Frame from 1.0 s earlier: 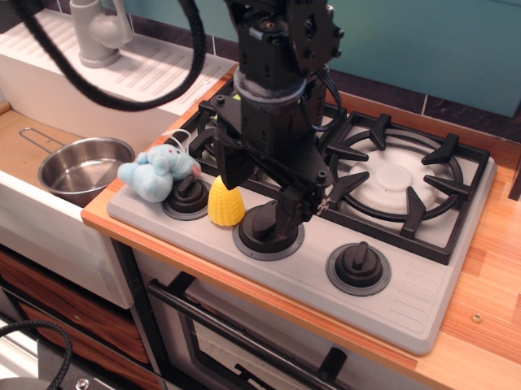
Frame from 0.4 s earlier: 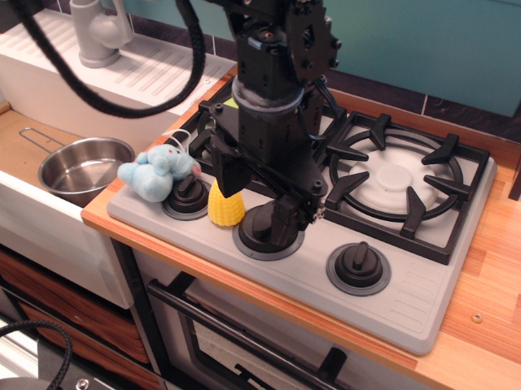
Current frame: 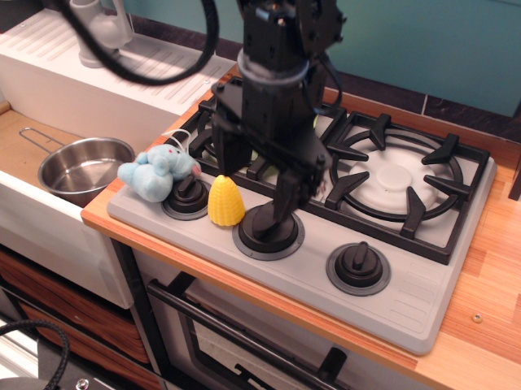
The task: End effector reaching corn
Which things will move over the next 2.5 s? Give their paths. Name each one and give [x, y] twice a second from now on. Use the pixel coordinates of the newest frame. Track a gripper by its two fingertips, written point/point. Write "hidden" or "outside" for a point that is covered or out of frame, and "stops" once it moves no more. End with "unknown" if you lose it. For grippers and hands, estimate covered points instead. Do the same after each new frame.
black robot gripper: [227, 175]/[281, 220] [226, 146]/[276, 185] [207, 143]/[254, 179] [205, 151]/[249, 189] [199, 176]/[245, 214] [201, 183]/[247, 223]

